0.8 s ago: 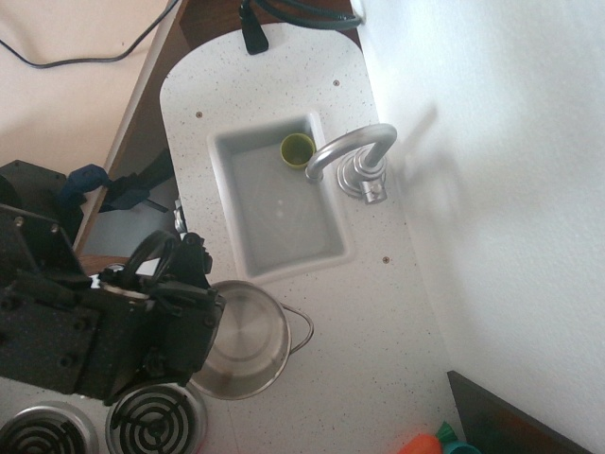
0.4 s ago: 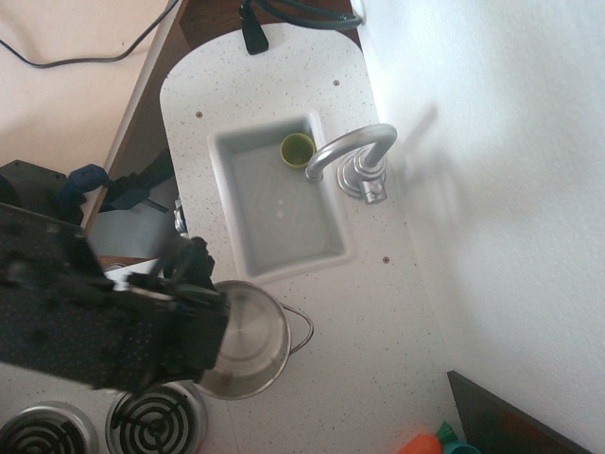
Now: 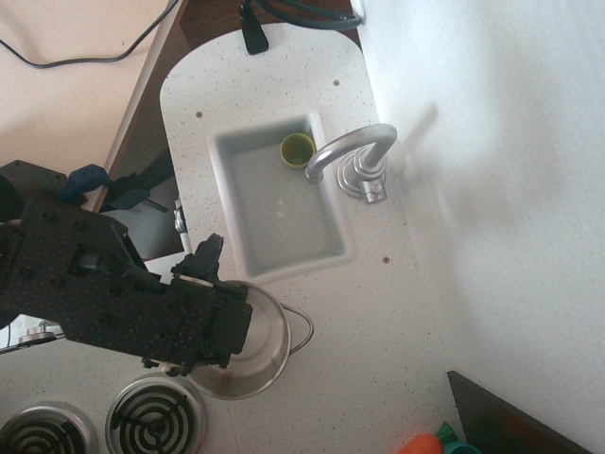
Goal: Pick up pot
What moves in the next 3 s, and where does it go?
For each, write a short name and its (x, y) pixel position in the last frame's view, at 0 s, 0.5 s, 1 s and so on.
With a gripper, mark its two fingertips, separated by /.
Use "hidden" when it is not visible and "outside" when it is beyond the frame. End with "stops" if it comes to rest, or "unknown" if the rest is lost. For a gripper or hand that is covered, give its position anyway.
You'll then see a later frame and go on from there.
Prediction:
steel pot: (233, 340) (233, 340) (233, 340) (229, 340) (223, 337) (221, 344) (219, 358)
black robot gripper: (216, 262)/(198, 335) (221, 258)/(204, 326) (227, 254)/(210, 317) (217, 254)/(205, 311) (214, 269)/(209, 294) (217, 282)/(215, 295) (220, 294)/(217, 306)

